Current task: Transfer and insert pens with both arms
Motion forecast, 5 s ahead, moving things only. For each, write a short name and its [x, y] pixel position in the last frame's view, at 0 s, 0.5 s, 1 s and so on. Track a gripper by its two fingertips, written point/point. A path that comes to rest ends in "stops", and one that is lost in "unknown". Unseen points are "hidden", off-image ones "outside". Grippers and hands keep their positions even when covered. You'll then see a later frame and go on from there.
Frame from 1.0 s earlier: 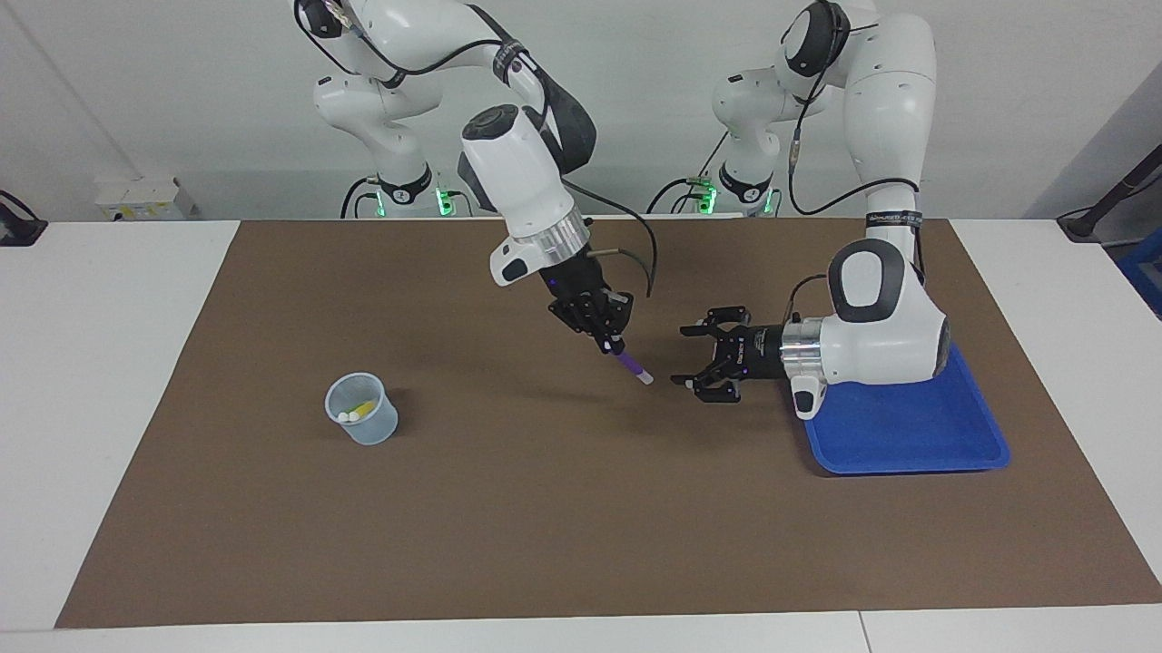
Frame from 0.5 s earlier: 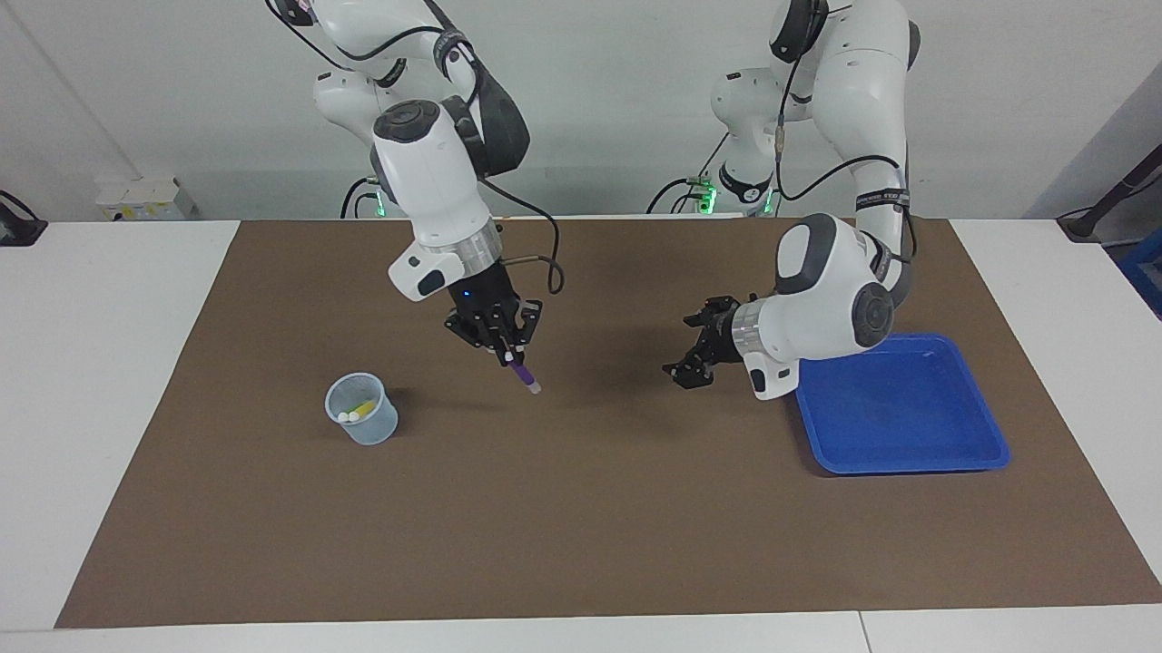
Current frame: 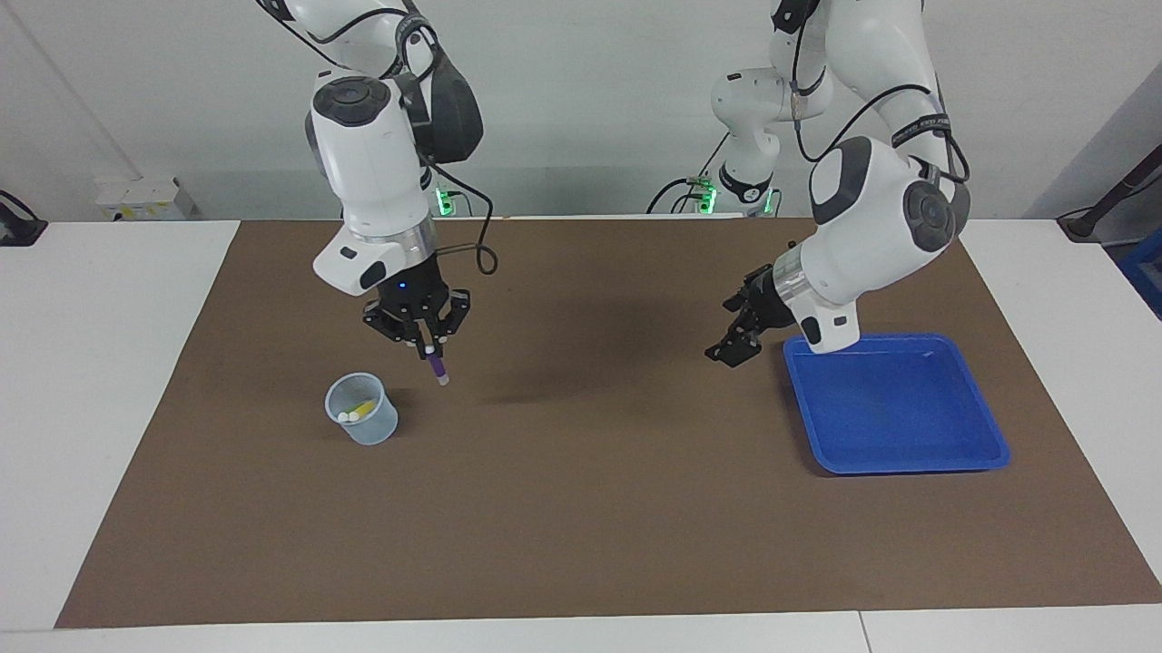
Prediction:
purple pen: [436, 363] [358, 363] [342, 372] [348, 381] [355, 392] [363, 405] stops
robot's left gripper: [713, 356]/[728, 311] [797, 356]/[835, 330] [863, 356]/[915, 351] [883, 344]/[937, 338] [870, 304]/[930, 299] stops
robot's right gripper: [425, 355]/[438, 353] [339, 353]/[351, 350] [330, 368]/[342, 365] [335, 369]/[347, 365] [316, 369]/[362, 358] [298, 356]/[365, 342] [283, 308]/[353, 303] [258, 268]/[331, 266] [250, 251]/[321, 249] [261, 248]/[329, 245] [263, 247]/[332, 244]

